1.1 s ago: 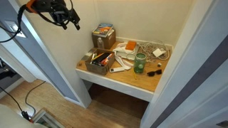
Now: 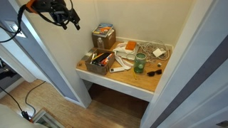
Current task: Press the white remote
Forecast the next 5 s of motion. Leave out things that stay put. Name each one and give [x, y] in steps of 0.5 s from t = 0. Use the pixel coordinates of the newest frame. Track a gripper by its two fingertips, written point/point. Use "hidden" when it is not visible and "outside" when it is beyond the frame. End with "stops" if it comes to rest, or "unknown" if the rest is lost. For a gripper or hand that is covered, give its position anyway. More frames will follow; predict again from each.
gripper: [79, 29]/[67, 28] [79, 29]/[67, 28] [84, 31]/[73, 30] [100, 46]/[91, 42] [105, 55]/[102, 53] [108, 61]/[108, 61] [111, 67]/[111, 67] [111, 67]/[111, 67] [109, 71]/[109, 71] [111, 71]/[111, 71] [112, 69]/[112, 69]

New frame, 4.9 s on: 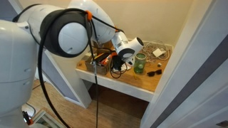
gripper: [112, 69]/[112, 69] [114, 69]/[114, 69] [114, 69]/[113, 69] [114, 70]/[114, 70] [114, 70]/[114, 70] [114, 69]/[114, 69] [114, 63]/[114, 62] [118, 57]/[113, 52] [116, 53]/[107, 47] [106, 53]/[97, 48] [105, 54]/[95, 49]

